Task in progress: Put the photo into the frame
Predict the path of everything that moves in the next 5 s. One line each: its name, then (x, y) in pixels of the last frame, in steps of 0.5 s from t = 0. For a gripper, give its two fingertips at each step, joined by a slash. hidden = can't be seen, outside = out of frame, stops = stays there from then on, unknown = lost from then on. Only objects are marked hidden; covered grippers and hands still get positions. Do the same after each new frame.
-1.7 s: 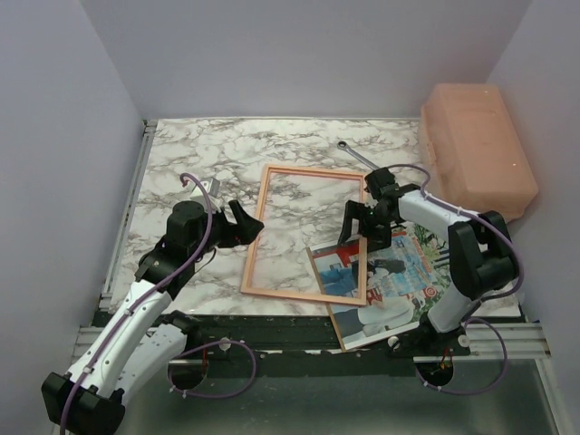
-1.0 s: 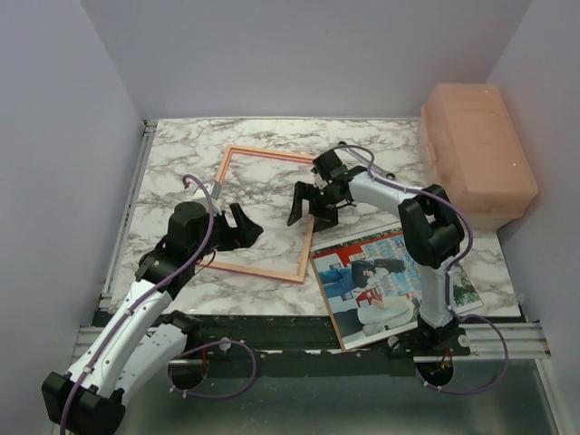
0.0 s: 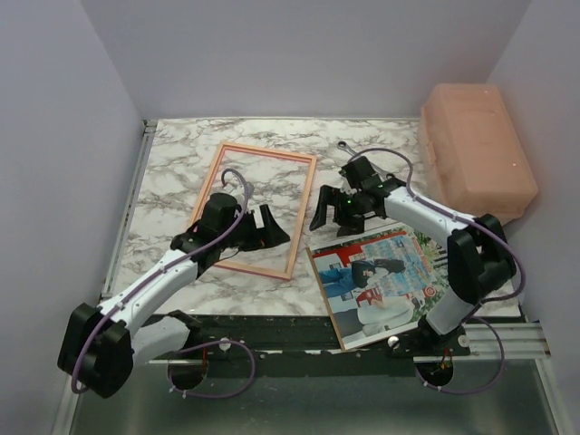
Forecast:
photo print with white back: (391, 280) (391, 280) (391, 280) (391, 280) (391, 280) (391, 280) (391, 280) (391, 280) (391, 280) (391, 280) (376, 270)
robot's left gripper: (266, 240)/(289, 237) (296, 249)/(316, 245) (310, 248)/(329, 244) (313, 246)/(334, 243) (305, 249)/(329, 248) (306, 248)/(330, 248) (307, 247)/(328, 247) (310, 247)/(330, 247) (316, 247)/(332, 246) (323, 250)/(327, 250) (320, 243)/(321, 243)
robot's right gripper: (312, 227)/(337, 234) (338, 256)/(363, 265) (343, 270)/(368, 282) (343, 269)/(367, 281) (342, 268)/(367, 281) (342, 269)/(366, 281) (342, 269)/(366, 281) (341, 268)/(365, 280) (340, 268)/(364, 280) (340, 268)/(363, 280) (340, 261)/(363, 273)

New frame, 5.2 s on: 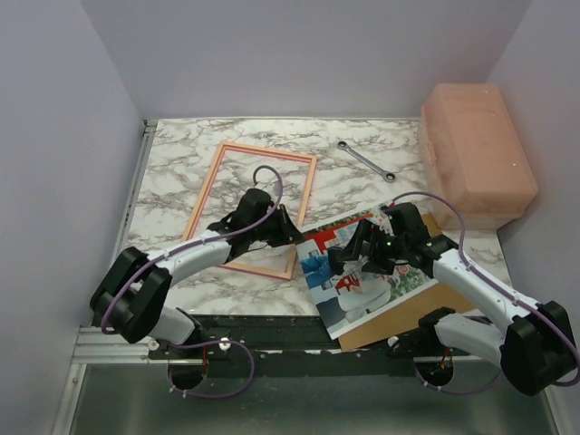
photo print with white back: (370, 266) (304, 237) (265, 224) (265, 224) (265, 224) (272, 213) (304, 190) (351, 172) (369, 170) (325, 202) (298, 212)
robot's left gripper: (304, 238)/(305, 238) (244, 238)/(244, 237) (205, 252)/(218, 240) (201, 255)/(222, 237) (197, 246)/(221, 230) (202, 247)/(227, 235) (238, 248)/(262, 241) (287, 237)/(312, 233) (279, 235)/(304, 230) (249, 254)/(269, 241) (256, 256)/(274, 241)
robot's right gripper: (339, 257)/(362, 268) (330, 256)/(351, 267) (318, 251)/(337, 263) (309, 245)/(324, 257) (296, 259)/(300, 262) (295, 250)/(296, 250) (324, 225)/(324, 225) (363, 216)/(363, 216) (351, 210)/(352, 210) (299, 247)/(301, 247) (275, 260)/(297, 259)

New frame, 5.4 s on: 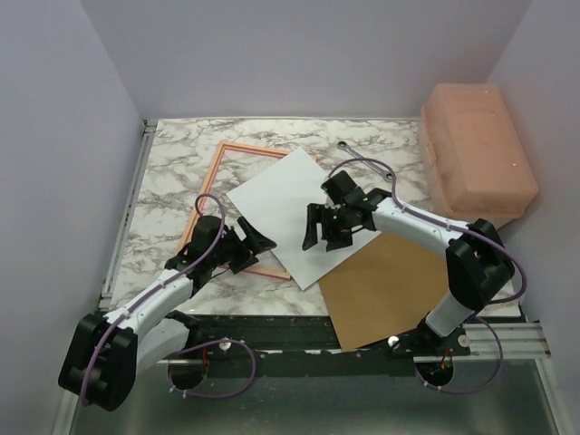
photo print with white back: (303, 216) (303, 215) (304, 213) (303, 211) (301, 211) (297, 211) (302, 215) (270, 205) (227, 213) (230, 217) (233, 221)
robot's left gripper: (258, 257)/(275, 243) (261, 254)/(276, 240) (275, 242)/(281, 236) (274, 233)/(277, 231) (271, 244)/(277, 237) (276, 242)/(282, 235) (276, 237)/(277, 236) (255, 208)/(255, 208) (208, 199)/(209, 199) (191, 211)/(191, 211) (208, 210)/(209, 209)
robot's right gripper: (305, 247)/(327, 249) (319, 260)/(340, 264) (317, 260)/(337, 265) (311, 262)/(331, 267) (316, 254)/(337, 259) (313, 250)/(332, 256) (306, 258)/(324, 265) (310, 252)/(332, 258) (292, 241)/(313, 245) (291, 242)/(295, 242) (301, 238)/(303, 238)

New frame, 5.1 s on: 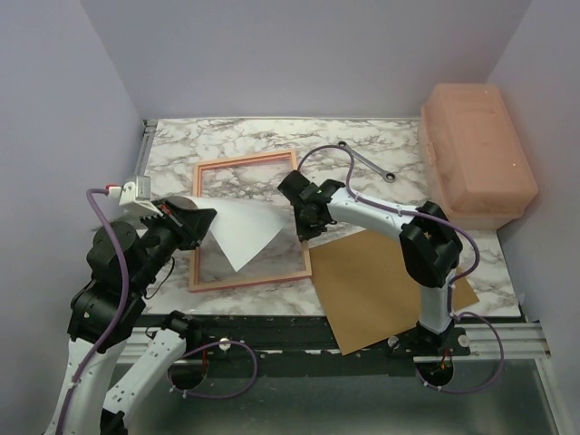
wooden picture frame: (247, 219) (273, 235) (286, 242) stops
photo print with white back: (234, 222) (250, 228) (257, 230) (260, 229) (275, 225) (289, 229) (288, 240) (285, 248) (285, 249) (285, 241) (288, 239)
robot's left gripper: (213, 209)/(214, 209) (231, 211)/(232, 211) (234, 213)/(234, 213) (237, 212)/(237, 212) (267, 207)/(267, 207) (278, 223)/(278, 223) (252, 255)/(252, 255) (240, 262)/(240, 262) (240, 262)/(240, 262) (240, 252)/(241, 252) (245, 253)/(245, 253)
robot's right gripper: (305, 237)/(306, 237) (335, 256)/(337, 255) (342, 266)/(352, 265) (335, 265)/(362, 264) (340, 258)/(364, 264) (348, 253)/(371, 261) (349, 251)/(373, 259) (349, 250)/(372, 258) (348, 250)/(371, 259) (342, 251)/(364, 260) (342, 255)/(363, 265)

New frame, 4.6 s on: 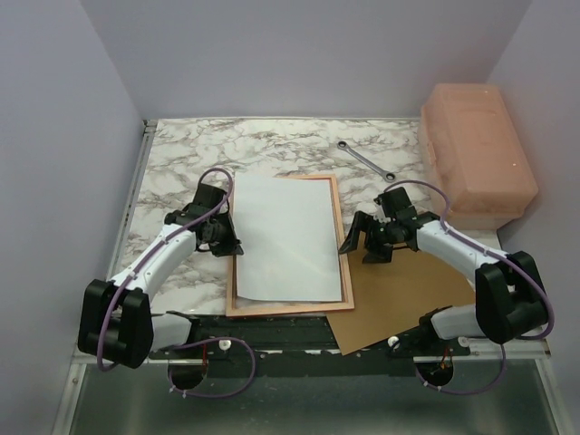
wooden picture frame: (287, 244) (288, 243) (289, 242) (289, 242) (286, 241) (271, 235) (247, 225) (237, 220) stops
photo print with white back: (285, 239) (289, 239) (291, 239) (290, 240) (286, 240) (271, 234) (248, 223) (237, 218) stops
robot's left gripper: (241, 251)/(242, 251) (245, 254)/(246, 253) (248, 254)/(249, 254) (238, 253)/(255, 247) (230, 235)/(258, 231) (213, 227)/(246, 223) (220, 236)/(252, 232) (237, 239)/(267, 236) (267, 257)/(292, 251) (295, 264)/(319, 258) (302, 268)/(330, 264)
robot's right gripper: (341, 250)/(363, 260) (342, 256)/(363, 266) (337, 255)/(358, 265) (336, 255)/(356, 266) (338, 261)/(358, 273) (307, 261)/(327, 270) (277, 244)/(296, 252) (272, 244)/(293, 251) (320, 230)/(338, 241) (373, 227)/(400, 242) (417, 230)/(444, 248)

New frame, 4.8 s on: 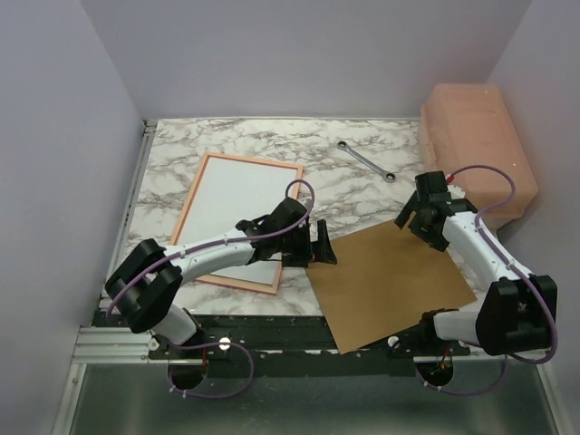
brown backing board: (383, 278) (383, 278) (383, 278) (382, 277) (373, 274) (364, 271) (359, 269) stops
robot's left gripper: (308, 264)/(335, 260) (297, 273)/(326, 269) (305, 268)/(333, 263) (308, 256)/(334, 250) (297, 254)/(325, 249) (276, 265)/(307, 261) (288, 240)/(318, 242) (288, 243)/(317, 245) (291, 250)/(318, 251) (291, 258)/(317, 258) (284, 263)/(312, 262)
robot's right gripper: (405, 227)/(432, 244) (416, 235)/(441, 254) (405, 240)/(430, 259) (402, 241)/(427, 259) (385, 227)/(405, 245) (383, 224)/(401, 243) (382, 246)/(401, 268) (360, 243)/(384, 261) (329, 232)/(354, 246) (298, 233)/(324, 241) (332, 234)/(360, 245)

